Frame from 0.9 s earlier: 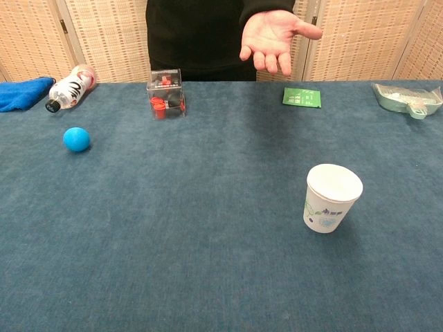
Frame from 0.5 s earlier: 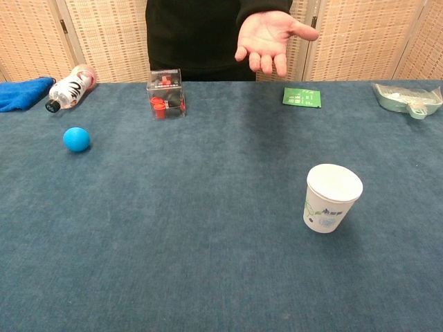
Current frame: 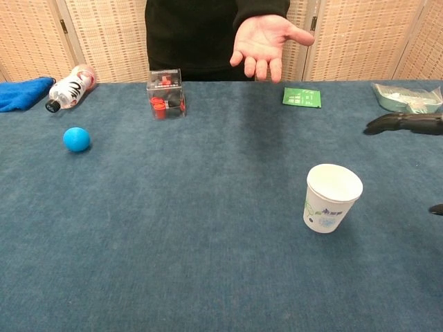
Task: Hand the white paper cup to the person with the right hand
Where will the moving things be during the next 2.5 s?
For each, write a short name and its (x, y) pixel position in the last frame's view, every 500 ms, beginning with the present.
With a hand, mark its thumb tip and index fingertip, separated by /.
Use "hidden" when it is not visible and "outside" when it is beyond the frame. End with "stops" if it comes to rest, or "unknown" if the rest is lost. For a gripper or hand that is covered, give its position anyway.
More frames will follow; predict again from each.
white paper cup: (332, 197) (333, 198) (325, 166) (288, 53) (253, 19) (262, 33)
human hand: (313, 41)/(276, 81) (309, 49)/(271, 90) (306, 57)/(270, 98) (307, 61)/(272, 104) (296, 59)/(258, 93) (284, 56)/(259, 83)
right robot hand: (429, 210)/(365, 131) (366, 203)/(328, 162) (320, 162)/(298, 143) (281, 41)/(263, 21) (240, 8)/(233, 0) (244, 40)/(234, 0)

